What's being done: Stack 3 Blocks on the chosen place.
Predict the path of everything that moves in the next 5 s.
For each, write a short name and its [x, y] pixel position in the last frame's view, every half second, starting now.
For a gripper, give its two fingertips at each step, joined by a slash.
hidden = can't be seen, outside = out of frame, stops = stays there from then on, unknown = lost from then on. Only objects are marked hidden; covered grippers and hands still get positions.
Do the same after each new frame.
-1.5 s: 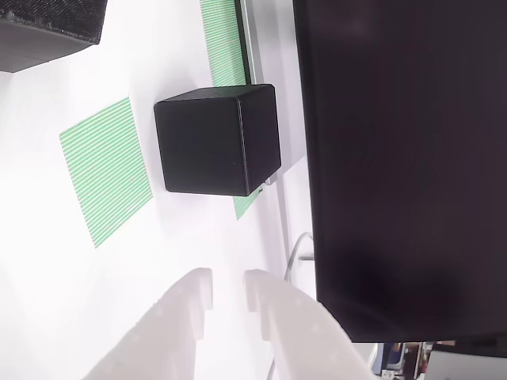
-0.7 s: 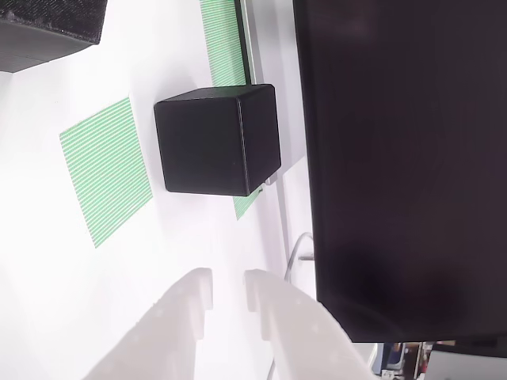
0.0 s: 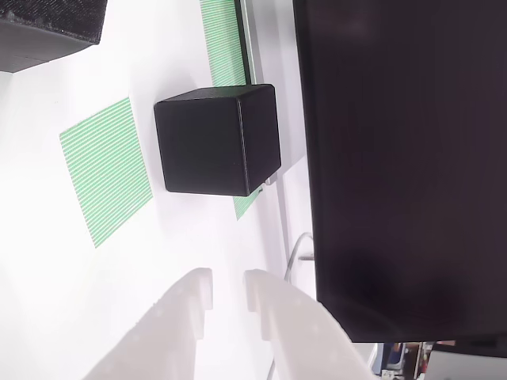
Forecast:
smooth black cube: [218, 140] [250, 102] [282, 64] [308, 84] [331, 142] [325, 169] [319, 196] [313, 223] [315, 213] [317, 203] [318, 204]
white gripper: [209, 269]/[247, 271] [209, 269]/[267, 268] [209, 269]/[287, 266] [209, 269]/[337, 265] [209, 268]/[406, 264] [209, 268]/[411, 265] [208, 268]/[415, 265] stops

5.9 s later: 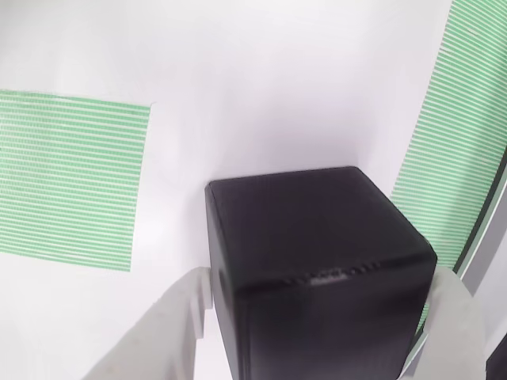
smooth black cube: [317, 285] [313, 286] [308, 286] [306, 287] [306, 287] [306, 287] [307, 284] [314, 285] [322, 291] hidden hidden
textured black cube: hidden hidden hidden [87, 4] [88, 18] [82, 27] [74, 26] [78, 26] [86, 62] [77, 151] [67, 241]
white gripper: [208, 268]/[436, 268] [206, 268]/[428, 267] [203, 268]/[420, 266] [202, 268]/[416, 266] [202, 268]/[416, 266] [202, 268]/[416, 266] [204, 268]/[417, 266] [208, 268]/[424, 266] [209, 268]/[434, 267] stops

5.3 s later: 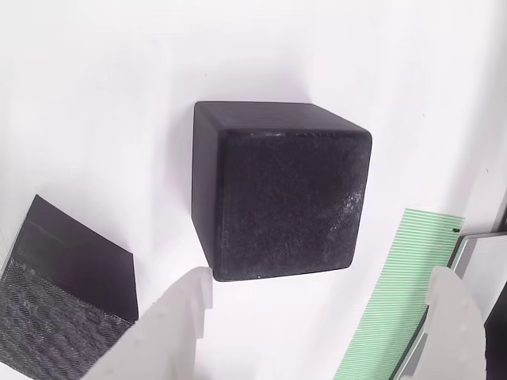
smooth black cube: hidden hidden hidden hidden hidden [189, 304] [228, 204] [260, 151] [270, 153] [275, 155] [262, 158]
black cube with rounded edges: [277, 188] [295, 214] [307, 229] [313, 234] [309, 231] [309, 231] [309, 231] [309, 231] [309, 230] [307, 230] [298, 235]
textured black cube: [62, 294] [54, 313] [52, 324] [55, 324] [67, 273] [54, 121] [86, 9] [119, 0] hidden hidden hidden
white gripper: [209, 268]/[436, 268] [209, 268]/[436, 268] [208, 268]/[431, 267] [207, 268]/[422, 265] [202, 268]/[417, 265] [202, 268]/[417, 265] [202, 268]/[417, 265] [202, 268]/[417, 265] [202, 268]/[417, 265] [203, 268]/[419, 266] [205, 268]/[431, 267]

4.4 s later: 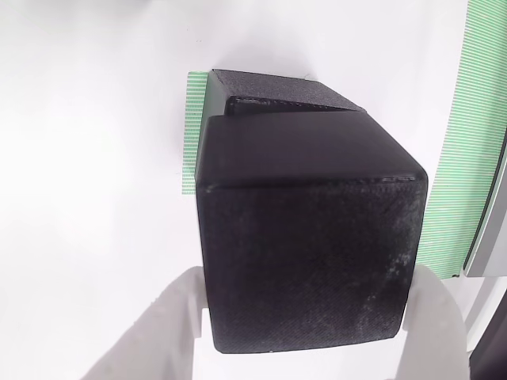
smooth black cube: [277, 154] [265, 157] [252, 160] [232, 193] [177, 349] [163, 378] [156, 378] [164, 364] [171, 315] [155, 149] [143, 16]
black cube with rounded edges: [309, 230] [300, 234] [291, 238] [273, 261] [220, 360] [206, 378] [199, 378] [206, 378] [208, 350] [178, 201] [171, 74]
textured black cube: hidden hidden hidden [227, 33] [315, 199] [332, 256] [315, 262] [311, 258] [311, 253] stops
white gripper: [202, 268]/[417, 265] [205, 268]/[429, 267] [207, 268]/[440, 269] [209, 268]/[456, 271] [209, 268]/[485, 276] [207, 268]/[469, 273] [202, 268]/[432, 267] [201, 268]/[423, 266] stops

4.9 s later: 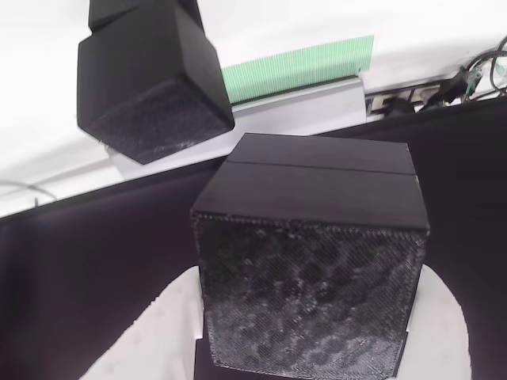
black cube with rounded edges: [154, 82] [242, 43] [314, 10] [328, 9] [345, 25] [350, 49] [356, 49] [357, 42] hidden hidden hidden
textured black cube: [311, 253] [311, 253] [311, 253] [311, 253] [311, 253] [311, 253] [312, 245] [315, 237] [296, 184] [260, 102] [225, 20]
white gripper: [200, 267]/[423, 266] [200, 267]/[423, 266] [200, 267]/[423, 266] [200, 267]/[423, 266] [200, 267]/[423, 266] [200, 267]/[423, 266] [200, 267]/[424, 266] [201, 268]/[425, 266] [203, 268]/[398, 266] [206, 268]/[351, 266] [209, 268]/[304, 265]

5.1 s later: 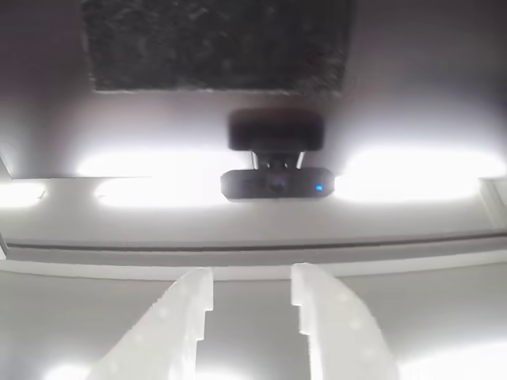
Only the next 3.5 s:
smooth black cube: hidden hidden hidden [151, 174] [158, 174] [158, 170] [155, 152] [155, 154]
black cube with rounded edges: hidden [4, 32] [95, 89] [208, 160] [261, 189] [260, 185] [259, 167] [259, 168]
textured black cube: [218, 4] [116, 119] [201, 174] [333, 214] [393, 231] [393, 226] [395, 207] [395, 208]
white gripper: [210, 268]/[295, 265] [210, 269]/[254, 270] [210, 269]/[246, 271] stops

